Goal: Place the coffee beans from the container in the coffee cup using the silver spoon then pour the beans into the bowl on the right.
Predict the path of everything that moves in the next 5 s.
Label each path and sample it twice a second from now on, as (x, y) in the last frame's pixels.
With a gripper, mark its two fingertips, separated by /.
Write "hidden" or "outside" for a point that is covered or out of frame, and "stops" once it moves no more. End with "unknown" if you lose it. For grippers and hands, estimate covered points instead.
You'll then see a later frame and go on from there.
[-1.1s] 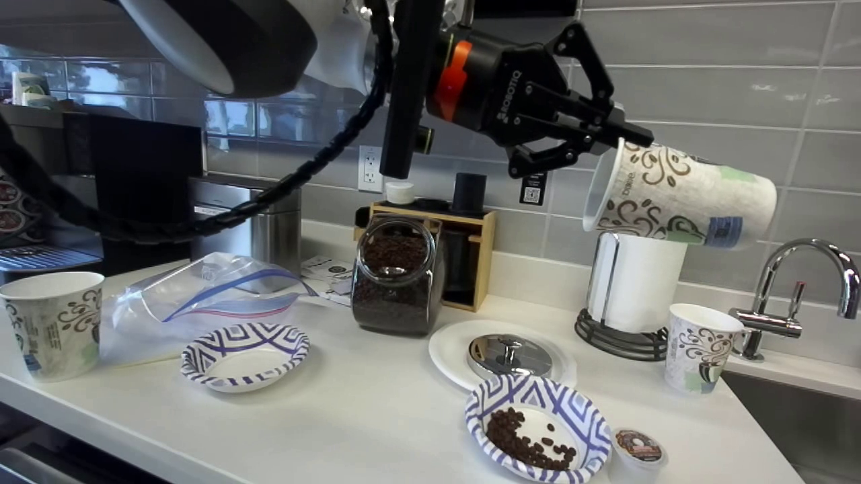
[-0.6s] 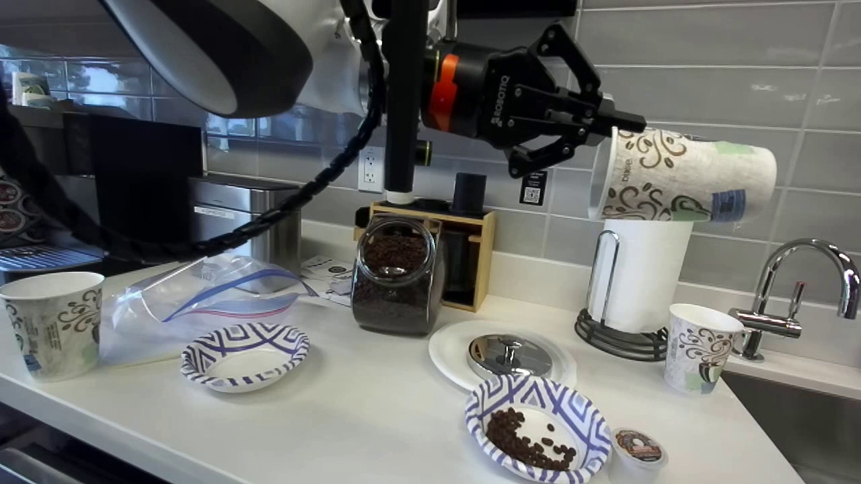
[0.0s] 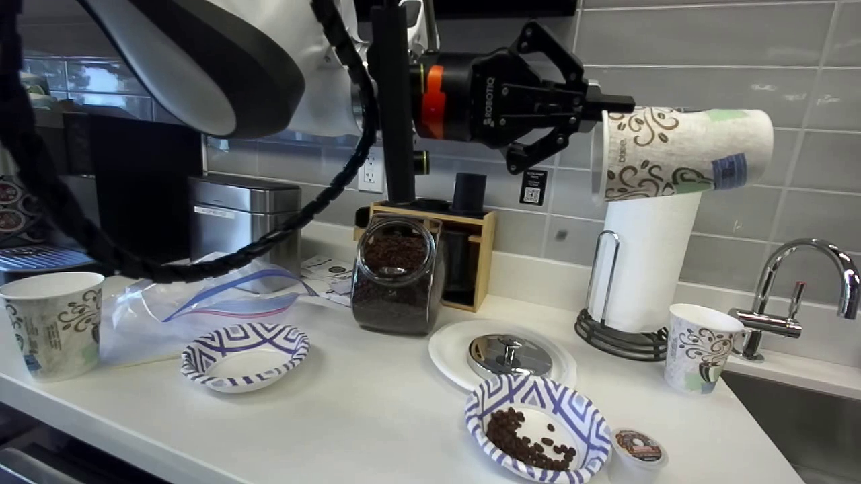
patterned paper cup: (682, 153) (678, 148) (680, 139) (689, 120) (692, 100) (688, 83) (683, 66) (679, 148) (633, 210) (564, 256) (485, 307)
loose coffee beans: hidden (537, 329) (529, 384) (523, 432) stops
gripper: (631, 109)/(630, 113) (623, 106)/(622, 110) (624, 103)/(623, 107) (632, 83)/(632, 87) (629, 61)/(628, 65) (622, 38)/(622, 42) (616, 17)/(617, 21) (637, 119)/(636, 123) (623, 170)/(620, 172) (578, 218)/(575, 220) (508, 285)/(505, 285)

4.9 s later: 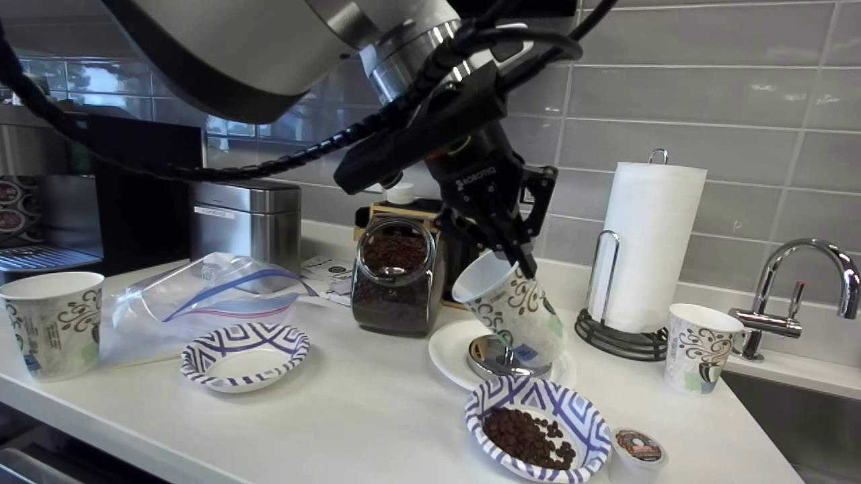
patterned paper cup: (510, 308) (418, 304) (400, 301) (383, 300) (363, 318) (357, 348) (354, 362) stops
gripper: (530, 273)/(527, 274) (449, 274)/(446, 274) (445, 254)/(442, 254) (419, 270)/(416, 269) (395, 290)/(392, 289) (392, 324)/(389, 323) (390, 338)/(387, 338) (388, 343)/(385, 342) (418, 341)/(377, 330) (454, 303)/(382, 290) (461, 241)/(386, 233)

